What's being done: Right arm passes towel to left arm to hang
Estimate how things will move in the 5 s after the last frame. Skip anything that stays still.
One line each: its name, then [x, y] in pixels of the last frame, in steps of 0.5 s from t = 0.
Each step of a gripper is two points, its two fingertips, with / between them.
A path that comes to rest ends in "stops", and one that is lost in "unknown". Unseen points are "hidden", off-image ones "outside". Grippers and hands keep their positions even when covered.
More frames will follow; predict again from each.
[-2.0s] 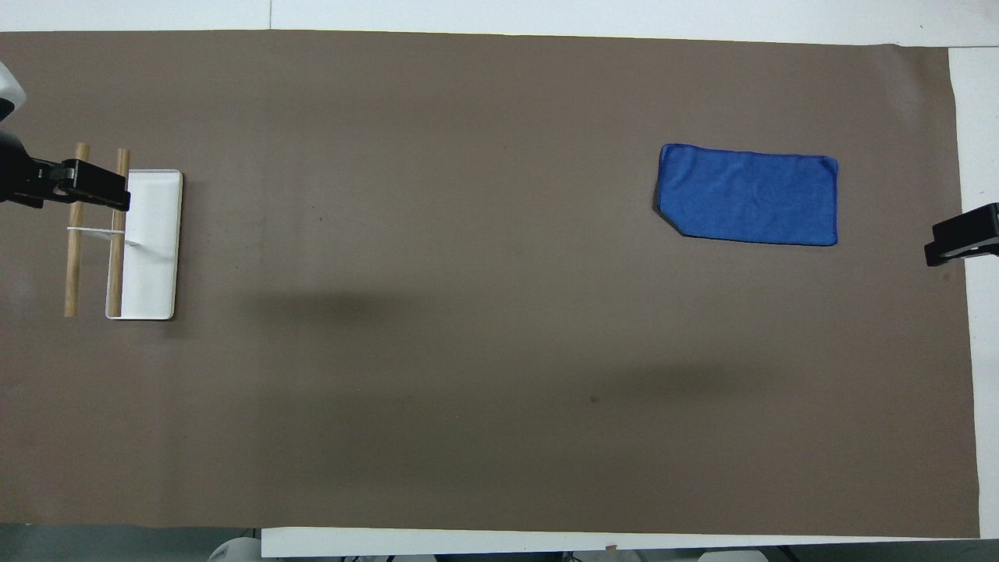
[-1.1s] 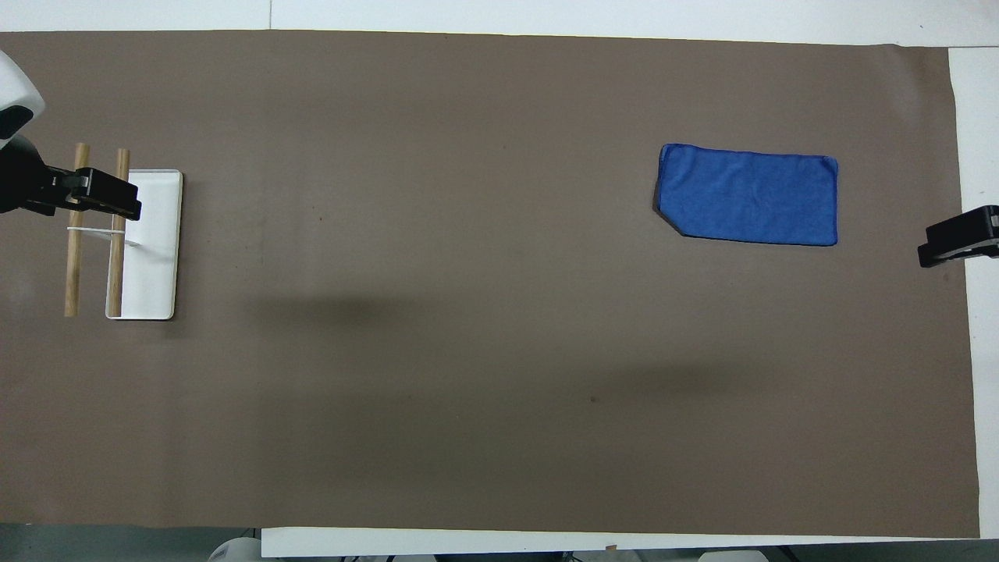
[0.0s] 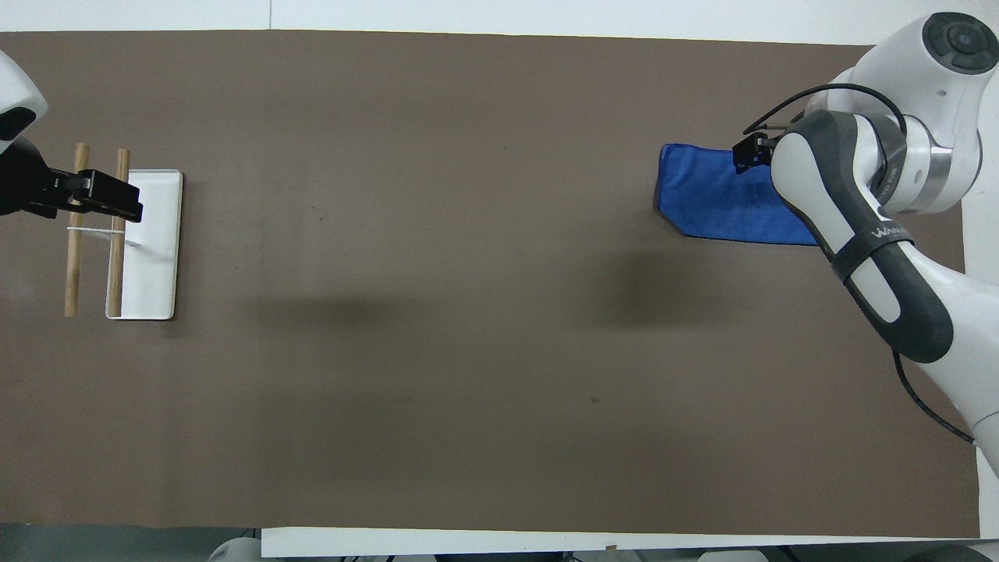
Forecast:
blue towel: [748, 195] [748, 195] [748, 195] [748, 195] [745, 195] [736, 197] [696, 194] [590, 185] [493, 165] [426, 168] [408, 175]
robot's left gripper: [132, 211]/[51, 208] [132, 212]/[52, 209] [133, 212]/[52, 209] [134, 212]/[54, 209] [135, 212]/[54, 209] [135, 212]/[54, 209] [136, 212]/[55, 209] [167, 204]/[92, 220] [243, 187]/[190, 245] [306, 149]/[285, 224] [341, 122]/[332, 196]
robot's right gripper: [796, 169]/[740, 168] [774, 186]/[723, 185] [772, 182]/[723, 181] [767, 184]/[723, 183] [753, 185]/[733, 184] [748, 187]/[745, 187] [715, 176]/[712, 176] [607, 165]/[605, 163] [511, 134]/[509, 130] [450, 140]/[449, 136] [423, 153]/[422, 149]

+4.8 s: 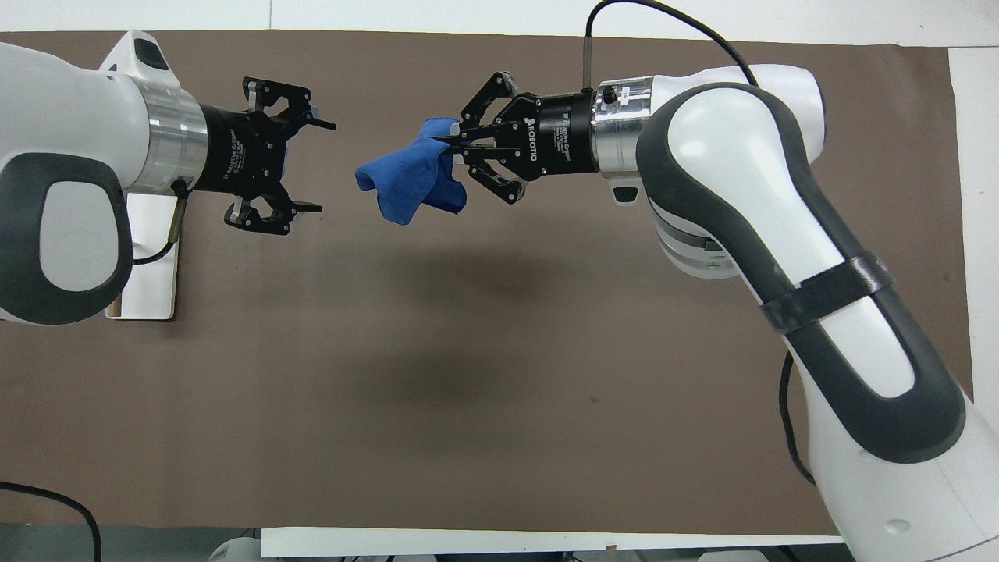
blue towel: [414, 173] [401, 178] [402, 178] [403, 177] [400, 176] [382, 195] [342, 193] [247, 205] [124, 223] [77, 224] [75, 225]
robot's left gripper: [325, 128]/[313, 203] [366, 131]/[358, 204] [374, 141]/[369, 193] [374, 157]/[373, 170] [371, 160]/[371, 162] [372, 162]/[372, 164] [342, 152]/[342, 155] [225, 174]/[226, 176] [48, 199]/[48, 201] outside outside
robot's right gripper: [434, 148]/[433, 143] [421, 154]/[420, 150] [421, 154]/[421, 150] [421, 154]/[421, 149] [423, 153]/[422, 145] [464, 187]/[446, 120] [679, 184]/[621, 153] [907, 199]/[827, 184] outside/[956, 222] outside/[945, 228] outside/[930, 229]

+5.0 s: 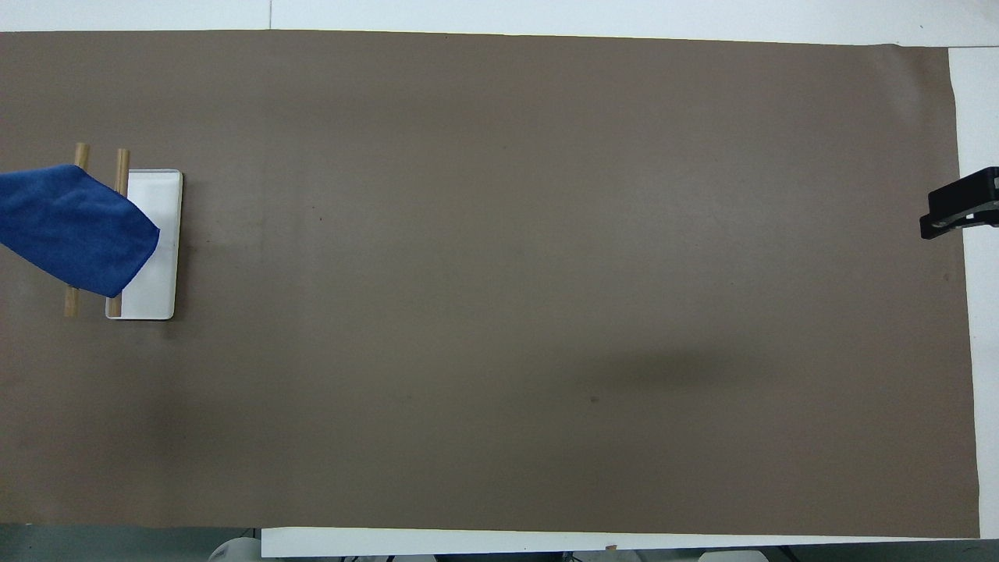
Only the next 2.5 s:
blue towel: [75, 225] [92, 227] [106, 228] stops
robot's left gripper: outside outside [24, 180]/outside [108, 189]/[33, 200] [125, 200]/[46, 195] [123, 200]/[44, 195]

